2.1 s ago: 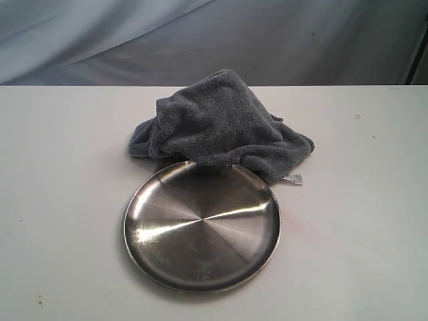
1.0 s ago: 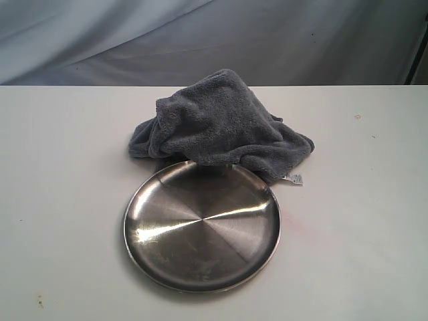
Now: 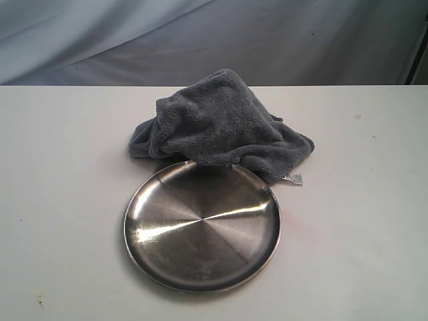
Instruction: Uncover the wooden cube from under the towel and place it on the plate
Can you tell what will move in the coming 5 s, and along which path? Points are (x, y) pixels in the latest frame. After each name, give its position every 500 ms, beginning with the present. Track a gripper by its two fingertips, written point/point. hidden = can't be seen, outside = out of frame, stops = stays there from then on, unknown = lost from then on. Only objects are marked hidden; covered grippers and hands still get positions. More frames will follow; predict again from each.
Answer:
robot's right gripper: outside outside outside outside outside (343, 179)/(343, 179) (177, 194)/(177, 194) (210, 153)/(210, 153) (265, 87)/(265, 87) (254, 75)/(254, 75) (217, 62)/(217, 62)

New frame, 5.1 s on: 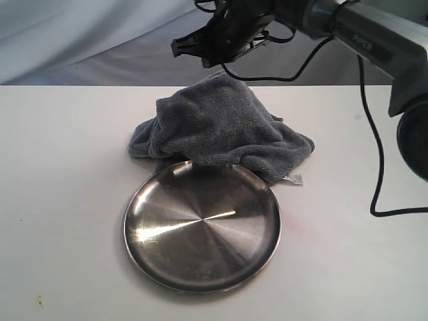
robot's right gripper: (204, 63)/(204, 63) (165, 93)/(165, 93) (172, 163)/(172, 163) (256, 162)/(256, 162) (282, 113)/(282, 113) (258, 75)/(258, 75) (221, 71)/(221, 71) (165, 128)/(165, 128) (187, 181)/(187, 181) (268, 143)/(268, 143) (276, 87)/(276, 87)

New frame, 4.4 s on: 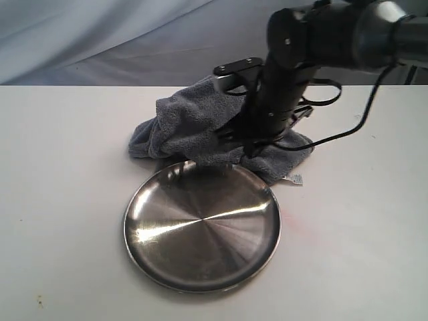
robot's right gripper: (249, 153)/(249, 153) (282, 96)/(282, 96) (250, 81)/(250, 81) (195, 85)/(195, 85) (159, 147)/(159, 147) (253, 172)/(253, 172) (263, 87)/(263, 87) (222, 77)/(222, 77) (171, 136)/(171, 136) (210, 188)/(210, 188) (234, 92)/(234, 92)

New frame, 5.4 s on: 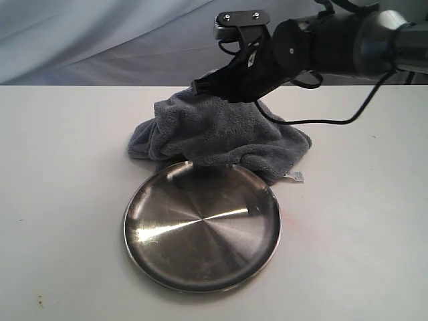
grey towel: (219, 128) (219, 128) (220, 131) (224, 103) (228, 76) (251, 59) (298, 102) (283, 142) (289, 143) stops
robot's right gripper: (223, 95)/(223, 95) (190, 86)/(234, 76) (195, 118)/(235, 104) (210, 111)/(216, 110) (207, 21)/(216, 20) outside (276, 46)/(284, 43) (314, 94)/(322, 92) (280, 107)/(303, 101) (244, 57)/(283, 58) (175, 99)/(214, 96)

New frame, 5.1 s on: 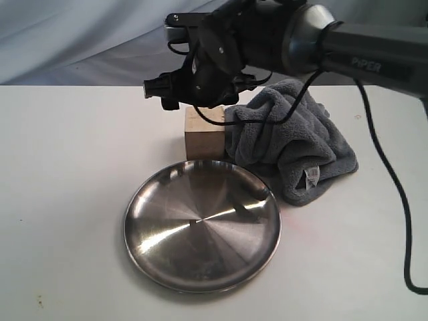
wooden cube: (205, 134) (205, 134) (205, 134) (207, 134) (207, 134) (207, 134) (208, 135) (203, 116) (177, 173) (179, 197) (189, 208)
robot's right gripper: (171, 105)/(210, 101) (172, 106)/(212, 105) (178, 113)/(224, 109) (178, 118)/(221, 113) (180, 109)/(225, 103) (183, 126)/(225, 120) (187, 128)/(225, 122) (177, 101)/(219, 94) (150, 167)/(192, 143) (158, 212)/(198, 179) (174, 226)/(215, 194)

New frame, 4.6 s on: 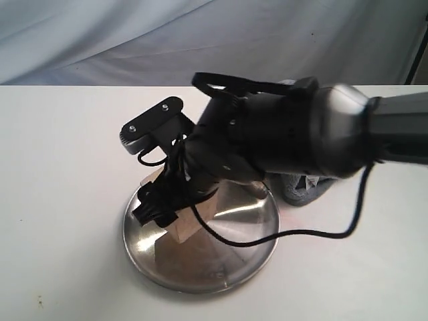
wooden cube: (180, 201) (192, 210) (199, 215) (201, 217) stops
robot's right gripper: (157, 207)/(199, 174) (171, 222)/(213, 192) (180, 219)/(224, 191) (178, 220)/(221, 194) (171, 219)/(222, 189) (185, 142)/(216, 122) (200, 112)/(200, 112) (243, 45)/(243, 45) outside outside outside

